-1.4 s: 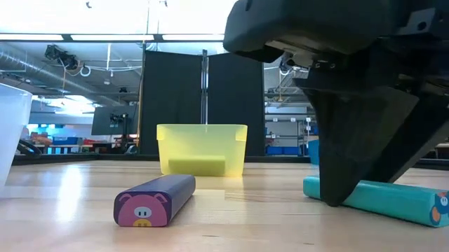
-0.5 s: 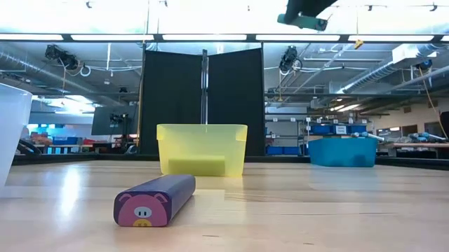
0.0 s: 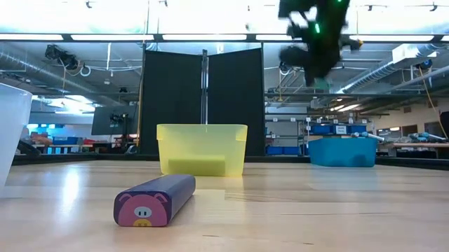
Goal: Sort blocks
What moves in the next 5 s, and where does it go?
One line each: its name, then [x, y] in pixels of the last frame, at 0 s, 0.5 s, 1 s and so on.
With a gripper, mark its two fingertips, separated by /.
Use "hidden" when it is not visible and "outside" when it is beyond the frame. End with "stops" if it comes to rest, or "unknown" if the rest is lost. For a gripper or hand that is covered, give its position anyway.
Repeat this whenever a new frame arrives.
purple pig block: [155, 200] [155, 200] [155, 200] [155, 200] [155, 200] [155, 200] [150, 200] [135, 199] [187, 127] hidden hidden
robot's left gripper: outside [188, 55]/[203, 31] [173, 134]/[197, 116] [178, 117]/[212, 97] [149, 130]/[230, 89] [141, 190]/[230, 169] [142, 218]/[196, 215] [152, 220]/[174, 221] [188, 133]/[205, 133] [166, 2]/outside outside
robot's right gripper: [308, 81]/[315, 79] [328, 119]/[335, 118] [315, 113]/[338, 111] [309, 110]/[328, 108] [296, 101]/[313, 101] [292, 99]/[308, 99] [291, 97]/[305, 97] [291, 97]/[305, 97] [292, 98]/[306, 97] [290, 99]/[303, 98] [286, 96]/[299, 97]

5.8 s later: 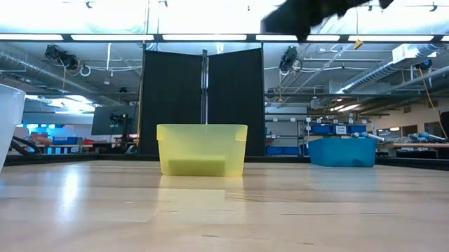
robot's left gripper: outside outside [169, 9]/[169, 9] [126, 46]/[126, 46] [113, 49]/[113, 49] [123, 63]/[123, 63] [127, 76]/[127, 76] [126, 86]/[126, 85] stops
robot's right gripper: [260, 32]/[261, 41] outside [338, 14]/[338, 14] [358, 51]/[358, 51] [366, 50]/[366, 50] stops

